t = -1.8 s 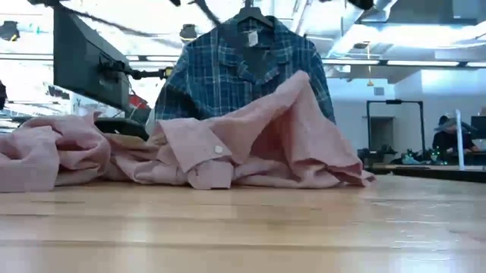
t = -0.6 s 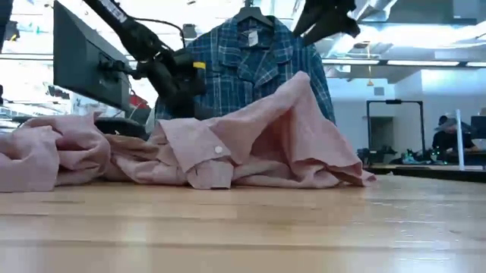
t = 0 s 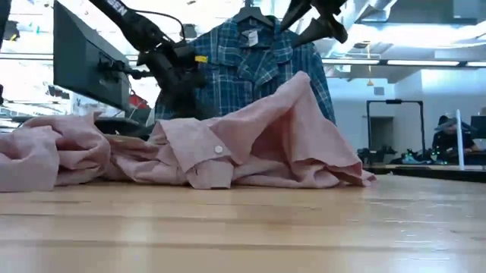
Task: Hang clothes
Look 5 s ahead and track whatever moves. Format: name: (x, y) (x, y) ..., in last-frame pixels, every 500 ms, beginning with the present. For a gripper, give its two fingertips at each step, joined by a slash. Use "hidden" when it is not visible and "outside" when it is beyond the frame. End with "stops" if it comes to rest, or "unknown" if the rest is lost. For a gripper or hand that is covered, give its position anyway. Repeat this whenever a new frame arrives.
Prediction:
pink shirt: (186, 148) (187, 148) (191, 149) (201, 149) stops
blue plaid shirt: (247, 95) (247, 95) (247, 95) (247, 95) (247, 95) (247, 95) (247, 95) (252, 91) (261, 86) (270, 80) (272, 72)
black hanger: (186, 129) (183, 128) (176, 132) hidden hidden hidden hidden hidden hidden hidden hidden
black hanger: (250, 30) (250, 30) (250, 30) (250, 30) (250, 30) (250, 30) (250, 30) (253, 25) (259, 16) (265, 7) hidden
robot's left gripper: (199, 124)/(200, 123) (163, 134)/(163, 129) (146, 145)/(148, 138) (144, 119)/(146, 114) (179, 58)/(180, 52) (184, 55)/(185, 48) (182, 58)/(186, 51) (183, 58)/(188, 51) (182, 58)/(188, 52) (182, 58)/(187, 52) (191, 37)/(195, 31)
robot's right gripper: (280, 32)/(291, 45) (280, 35)/(291, 48) (281, 40)/(292, 51) (287, 51)/(298, 60) (280, 32)/(290, 41) (308, 26)/(316, 30) (309, 41)/(314, 44) (297, 32)/(299, 38) (286, 36)/(287, 39) (304, 17)/(305, 17) outside

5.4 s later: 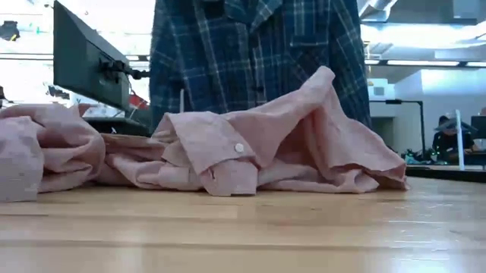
blue plaid shirt: (258, 64) (243, 61) (234, 62) (234, 63) (234, 64) (231, 66) (223, 68) (222, 70) (225, 67) (230, 66) (248, 74)
robot's right gripper: outside outside outside outside outside outside outside outside (321, 23)/(321, 23) (377, 7)/(377, 7) (371, 31)/(371, 31)

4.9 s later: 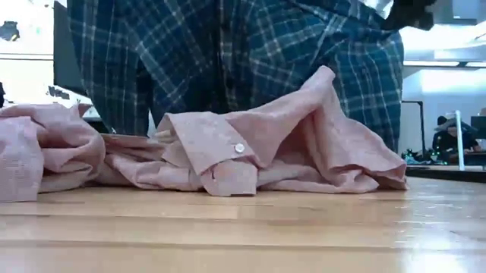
blue plaid shirt: (239, 70) (271, 86) (365, 59) (425, 85) (423, 103) (416, 120) (414, 129) (414, 129) (414, 129) (414, 128) (414, 123)
black hanger: hidden hidden hidden hidden hidden hidden hidden hidden (141, 111) (144, 124) hidden
robot's left gripper: outside outside outside outside outside outside outside (172, 26)/(172, 26) (159, 101)/(161, 102) (153, 78)/(156, 75) (158, 40)/(163, 31)
robot's right gripper: (382, 37)/(382, 37) outside outside outside outside (405, 57)/(405, 57) (431, 94)/(436, 102) (413, 76)/(421, 88) (417, 78)/(423, 90) (424, 68)/(429, 82) outside

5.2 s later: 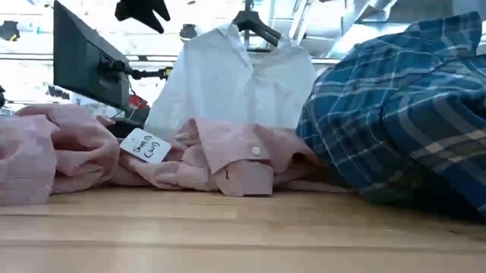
white shirt: (240, 99) (240, 99) (240, 99) (240, 99) (245, 96) (252, 96) (252, 93) (292, 82) (295, 69) (292, 62) (283, 61)
black hanger: (248, 33) (248, 33) (248, 33) (248, 33) (250, 30) (252, 30) (254, 27) (277, 11) hidden hidden hidden
robot's left gripper: (164, 31)/(169, 21) (164, 38)/(169, 28) (160, 53)/(164, 47) (165, 62)/(171, 56) (167, 69)/(174, 63) (167, 69)/(174, 64) (166, 69)/(173, 63) (171, 58)/(178, 51) (178, 26)/(184, 19) outside outside
robot's right gripper: outside (309, 9)/(317, 17) (309, 41)/(316, 47) (304, 57)/(309, 62) (294, 26)/(294, 33) (290, 35)/(290, 40) (296, 23)/(296, 25) outside outside outside outside

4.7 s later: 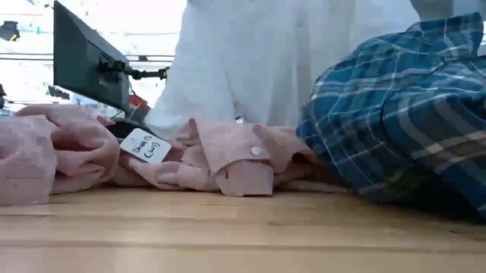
white shirt: (289, 61) (285, 61) (293, 61) (298, 61) (293, 61) (268, 64) (230, 71) (228, 73) (220, 73) (225, 71) (262, 67)
robot's right gripper: outside outside outside outside outside outside outside outside outside/(268, 4) outside outside

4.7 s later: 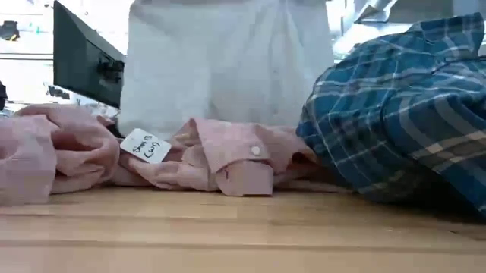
blue plaid shirt: (414, 121) (414, 121) (418, 120) (419, 126) (418, 130) stops
white shirt: (228, 70) (285, 66) (383, 49) (440, 47) (437, 74) (451, 92) (463, 95) stops
black hanger: hidden hidden hidden (190, 0) (188, 4) (181, 6) (185, 2) (190, 0) (190, 0) (212, 5) (248, 11)
robot's left gripper: outside outside outside outside outside outside outside outside outside outside (183, 9)/(185, 7)
robot's right gripper: outside outside outside outside (371, 10)/(371, 10) (356, 25)/(358, 33) outside outside outside outside (299, 13)/(300, 14)

